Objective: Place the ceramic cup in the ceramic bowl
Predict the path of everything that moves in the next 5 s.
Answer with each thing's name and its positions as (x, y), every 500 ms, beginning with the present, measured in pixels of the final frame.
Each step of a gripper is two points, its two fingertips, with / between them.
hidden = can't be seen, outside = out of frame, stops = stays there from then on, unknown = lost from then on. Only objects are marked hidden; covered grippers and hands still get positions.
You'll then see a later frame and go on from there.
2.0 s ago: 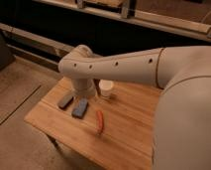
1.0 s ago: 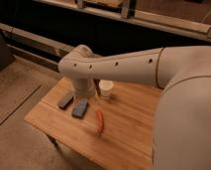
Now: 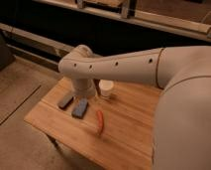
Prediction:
robot's right gripper: (77, 107)/(98, 104) (77, 107)/(98, 104) (77, 107)/(98, 104) (77, 107)/(98, 104) (77, 107)/(98, 104) (77, 107)/(98, 104) (86, 98)/(108, 94) (98, 96)/(121, 94) (109, 95)/(132, 97) (113, 86)/(134, 87) (111, 76)/(131, 77)

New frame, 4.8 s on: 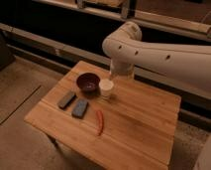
white ceramic cup: (106, 88) (106, 88) (106, 88) (106, 88) (106, 88) (106, 88) (105, 89) (104, 84) (103, 77) (103, 69) (100, 68)
robot's right gripper: (110, 80)/(131, 81) (112, 75)/(132, 76) (104, 77)/(123, 78) (102, 82)/(120, 83) (102, 86)/(119, 87) (102, 92)/(117, 94) (108, 94)/(111, 95) (109, 83)/(110, 84) (106, 73)/(108, 73) (108, 73)/(109, 73) (105, 71)/(107, 71)

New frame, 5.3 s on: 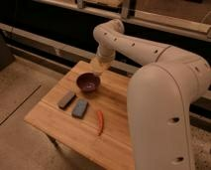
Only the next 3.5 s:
white ceramic cup: (97, 66) (91, 70) (91, 73) (92, 78) (92, 80) (92, 80) (90, 80) (90, 80)
robot's right gripper: (102, 69)/(104, 69) (95, 72)/(96, 72) (95, 75)/(97, 75) (95, 81)/(96, 81) (93, 83)/(98, 82) (87, 83)/(104, 81) (87, 83)/(105, 80) (88, 79)/(107, 75)

